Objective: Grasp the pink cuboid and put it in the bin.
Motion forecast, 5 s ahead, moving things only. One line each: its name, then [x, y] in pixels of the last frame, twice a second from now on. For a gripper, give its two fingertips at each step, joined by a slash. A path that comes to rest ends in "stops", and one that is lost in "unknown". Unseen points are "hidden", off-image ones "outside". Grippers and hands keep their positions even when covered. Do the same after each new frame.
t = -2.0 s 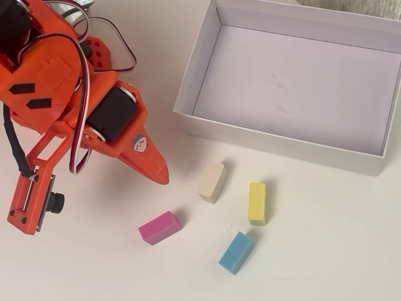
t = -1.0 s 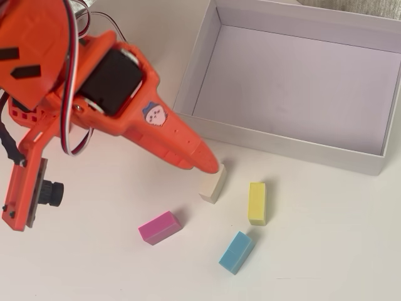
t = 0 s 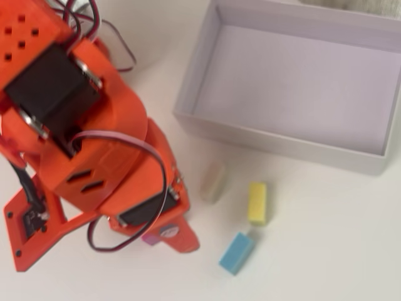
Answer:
pink cuboid: [160, 228] [160, 228] hidden [166, 252] [267, 92] [266, 72] [299, 115] stops
gripper: [179, 202]/[192, 239] [156, 207]/[168, 242] [168, 219]/[179, 253] [163, 229]/[165, 237] [263, 154]/[270, 156] [239, 80]/[247, 75] [280, 72]/[359, 10] [192, 234]/[191, 180] [139, 208]/[154, 217] [137, 188]/[137, 188] [136, 188]/[136, 188]

